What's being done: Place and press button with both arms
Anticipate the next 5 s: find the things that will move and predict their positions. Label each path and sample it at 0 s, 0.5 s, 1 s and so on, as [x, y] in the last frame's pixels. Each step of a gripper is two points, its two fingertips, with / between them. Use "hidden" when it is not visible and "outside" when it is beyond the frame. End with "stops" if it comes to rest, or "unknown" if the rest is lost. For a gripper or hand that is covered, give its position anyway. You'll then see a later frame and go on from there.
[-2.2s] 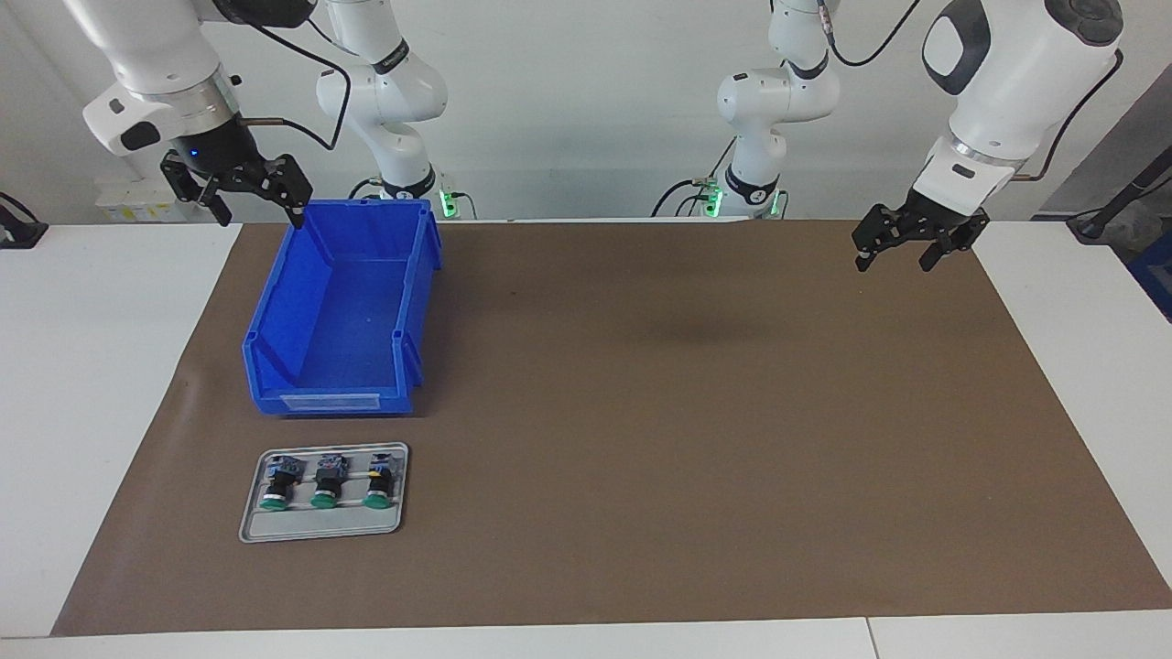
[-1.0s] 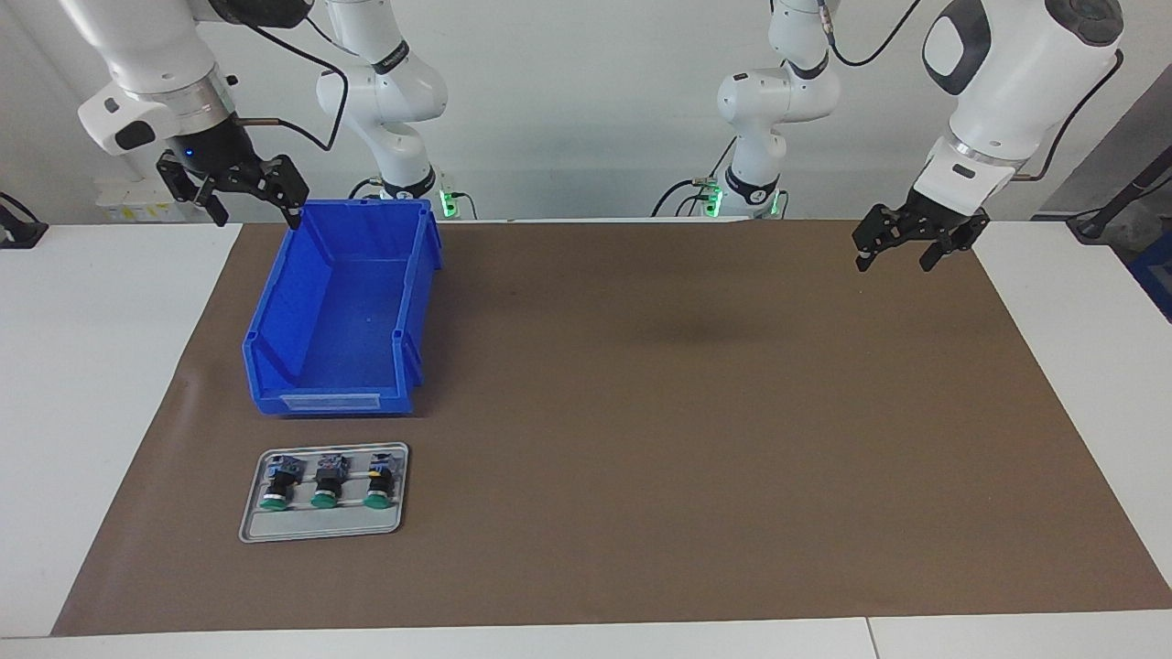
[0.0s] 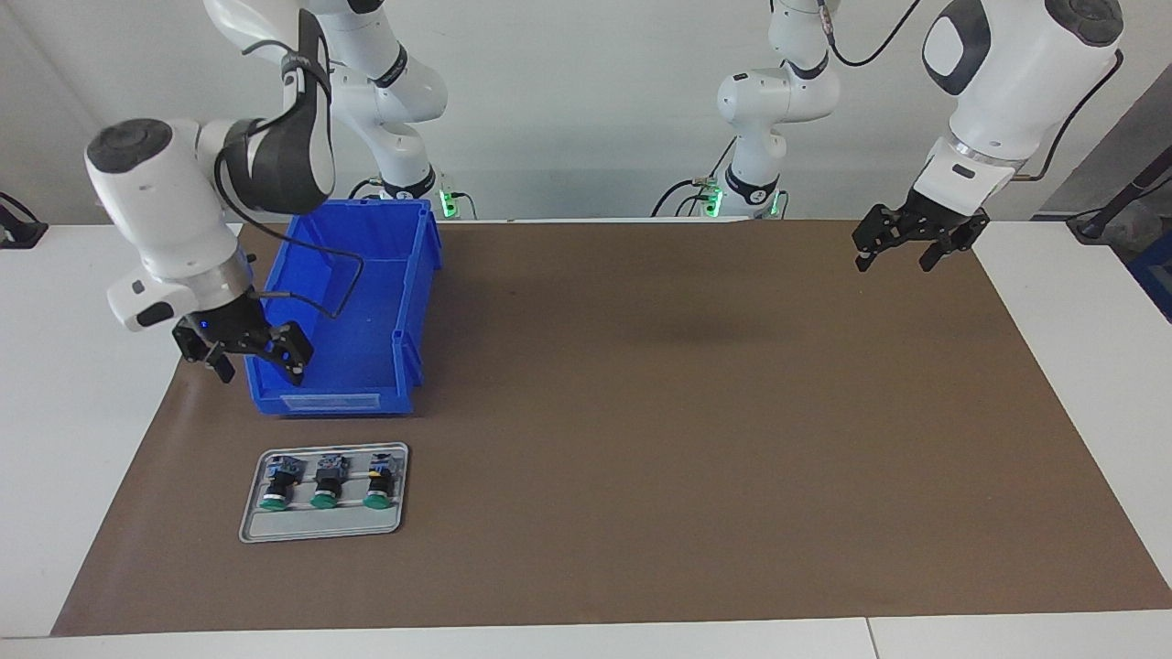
green-capped push button: [328, 481] [328, 481] [328, 481] [325, 483] [314, 478] [335, 441] [461, 391] [556, 375] [651, 360] [672, 358] [670, 364]
robot's right gripper: [232, 378]/[296, 381] [274, 462]/[332, 464] [291, 476]/[348, 474] [308, 487]/[344, 484] [301, 486]/[328, 486] [312, 432]/[338, 440] [470, 378]/[485, 397] [611, 335]/[619, 354] [664, 351]/[670, 368] [668, 353]/[674, 369] [662, 334]/[675, 366]

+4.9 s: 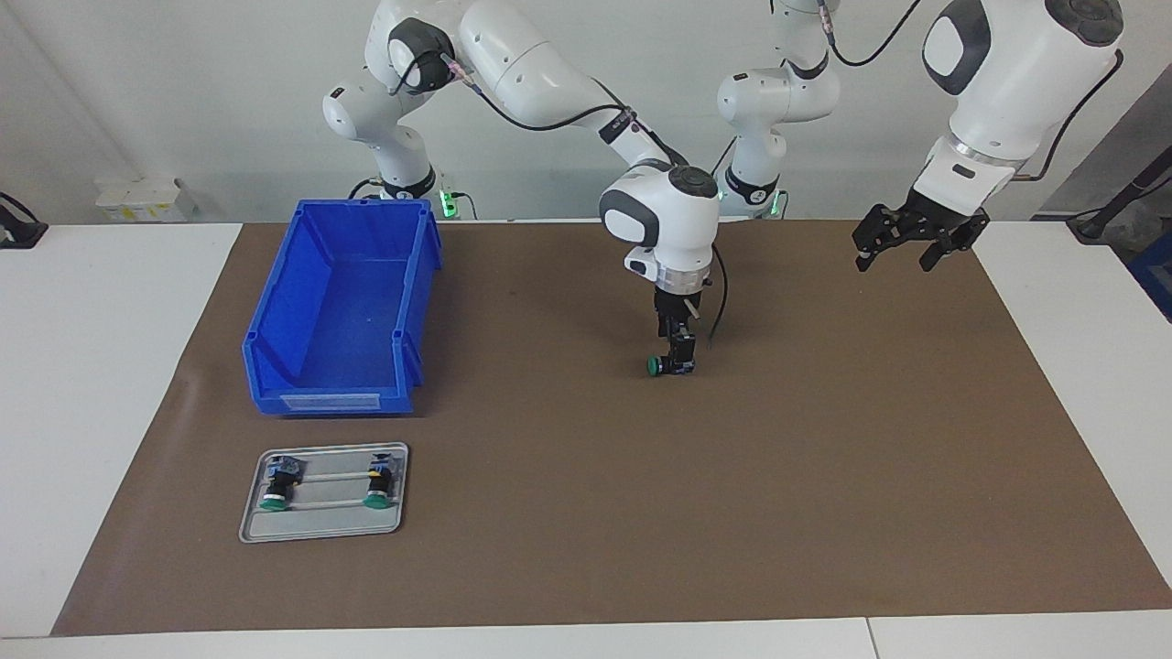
robot's left gripper: [866, 265]/[926, 264] [866, 265]/[926, 264] [836, 263]/[898, 266] [752, 262]/[807, 291] [695, 261]/[729, 299] [671, 301]/[696, 341] [657, 330]/[680, 370] [647, 332]/[666, 371] [646, 336]/[664, 374] [647, 346]/[658, 369] [653, 359]/[657, 367]
robot's right gripper: [664, 337]/[675, 367] [588, 326]/[610, 363] [448, 341]/[479, 379] [295, 310]/[341, 338] [230, 254]/[288, 274] [213, 223]/[279, 234] [232, 228]/[299, 236] stops

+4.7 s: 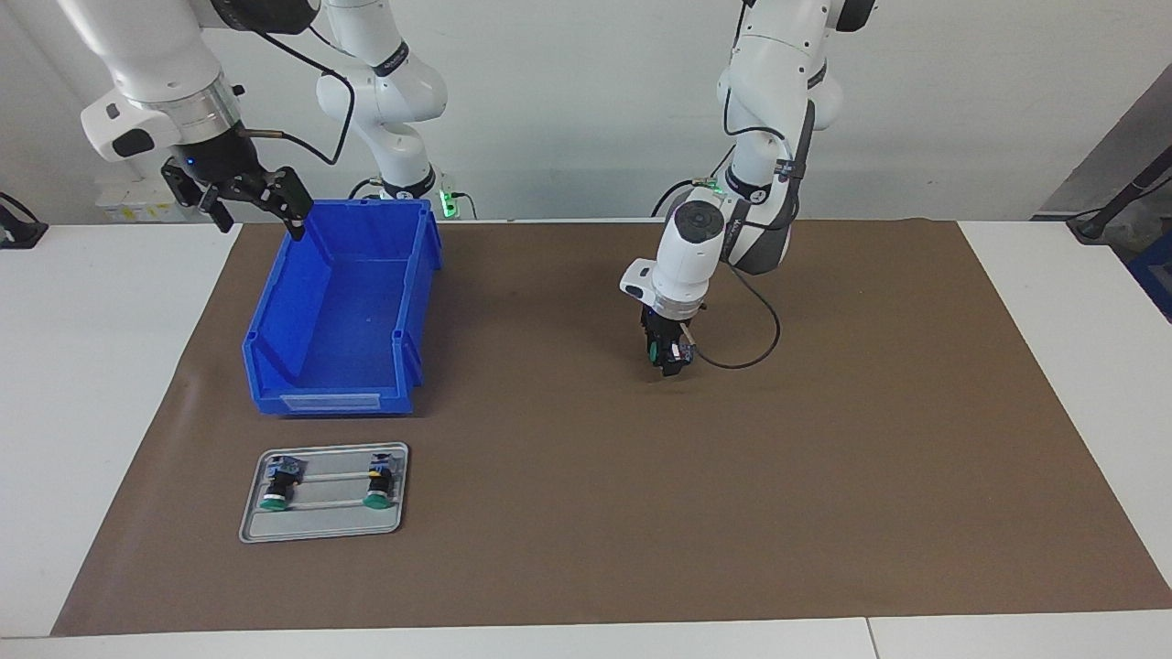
robot's left gripper: [651, 353]/[657, 367] [656, 364]/[660, 373] [675, 378]/[678, 384] [653, 371]/[657, 378] [649, 371]/[653, 379] [645, 364]/[649, 373] [643, 346]/[658, 383] [636, 333]/[665, 376] [636, 335]/[669, 373] [639, 325]/[674, 358] [672, 344]/[687, 351]

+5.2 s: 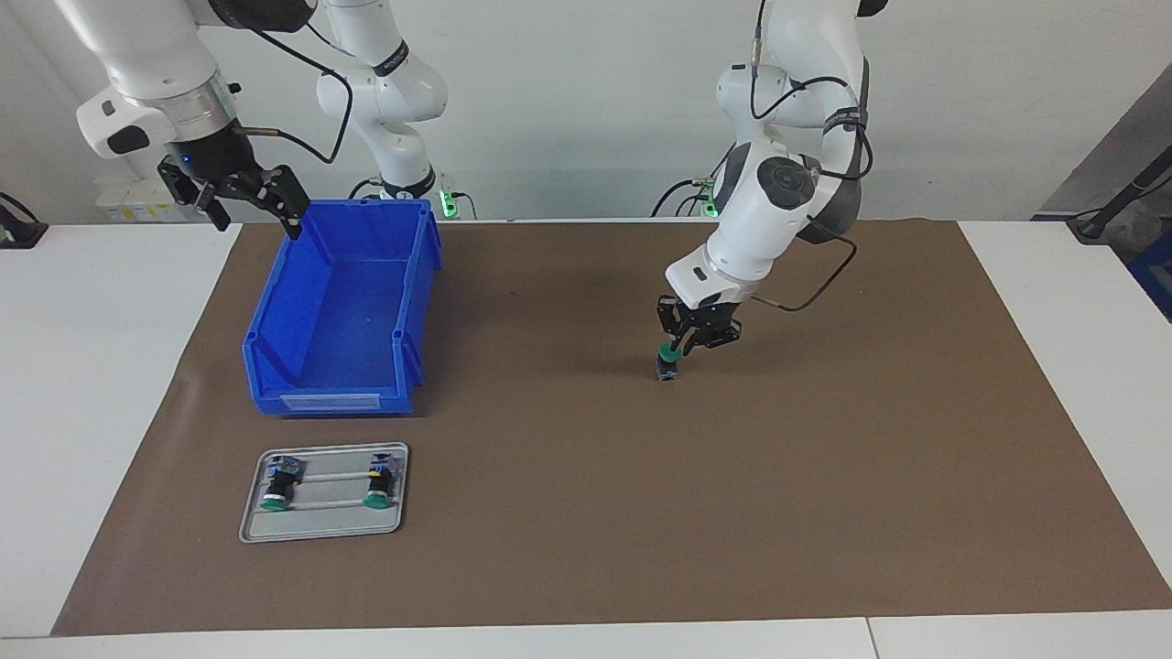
robot's left gripper: [674, 346]/[685, 350] [668, 349]/[671, 350] [665, 348]/[668, 349] [666, 350]/[671, 352] [692, 332]/[702, 336] [829, 312]/[842, 313] [901, 289]/[932, 289] [887, 292]/[952, 295] [884, 296]/[946, 299] [887, 263]/[950, 265] [889, 237]/[951, 237]
robot's right gripper: [227, 225]/[294, 234] [227, 225]/[294, 234] [227, 226]/[294, 234] [227, 226]/[294, 234] [227, 226]/[294, 234] [228, 226]/[294, 234] [231, 227]/[299, 235] [368, 265]/[432, 271] [563, 320]/[620, 326] [633, 348]/[685, 353] [645, 367]/[696, 371]

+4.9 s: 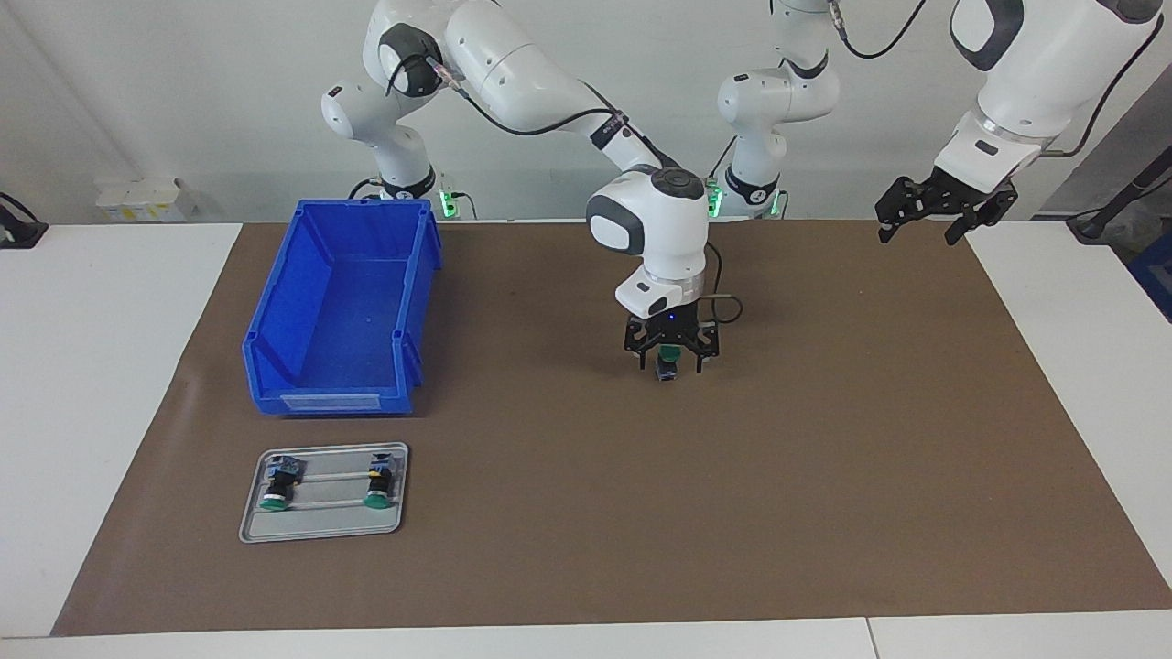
green-capped push button: [668, 362] [668, 362] [668, 363] [668, 364] [636, 366] [495, 378] [370, 411] [301, 433] [311, 408] [323, 345] [338, 332]
robot's left gripper: [888, 236]/[951, 237] [888, 258]/[950, 258] [885, 263]/[948, 263] [882, 264]/[945, 265] [895, 259]/[962, 261] [914, 275]/[983, 278] [906, 302]/[976, 306] [904, 291]/[972, 294] [903, 286]/[970, 290] [907, 281]/[974, 280] [911, 272]/[975, 270]
robot's right gripper: [645, 367]/[696, 371] [642, 370]/[685, 373] [655, 366]/[685, 368] [661, 368]/[678, 369] [642, 378]/[661, 380] [483, 383]/[506, 386] [340, 420]/[363, 420] [293, 443]/[315, 443] [301, 416]/[323, 415] [318, 340]/[337, 340] [332, 343]/[350, 343]

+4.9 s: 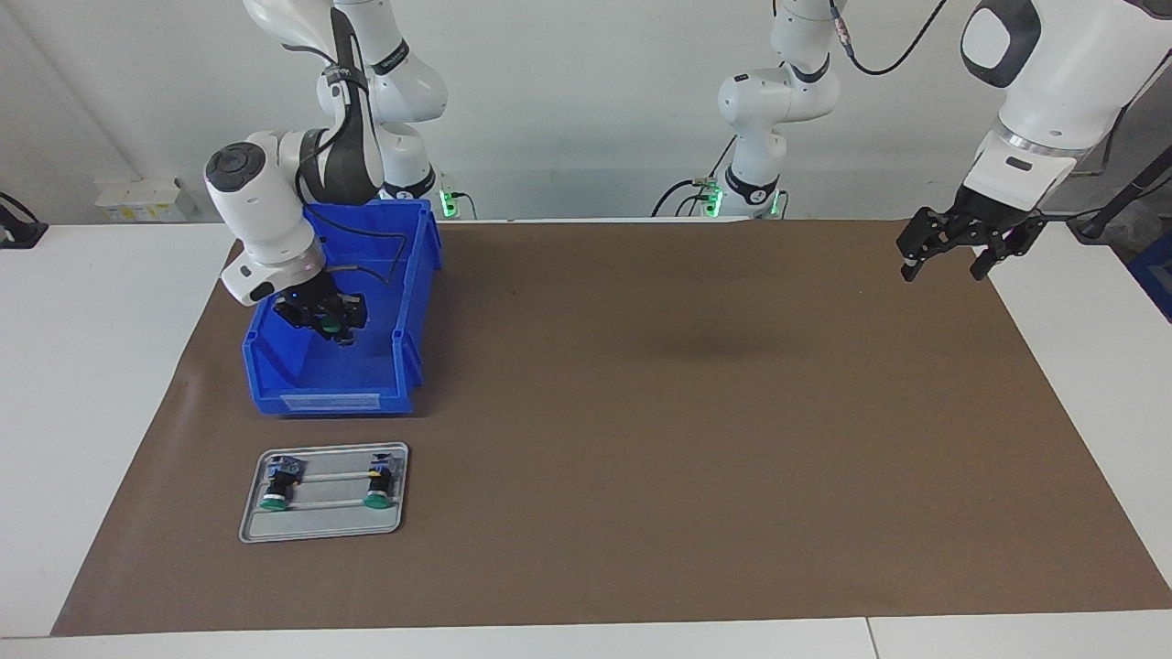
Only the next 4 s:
robot's right gripper: [330, 338]/[348, 338] [336, 346]/[353, 346] [306, 339]/[358, 340] [269, 318]/[327, 319] [207, 242]/[273, 245] [227, 230]/[293, 234] [256, 229]/[322, 232] [243, 226]/[311, 229] [243, 227]/[311, 230]

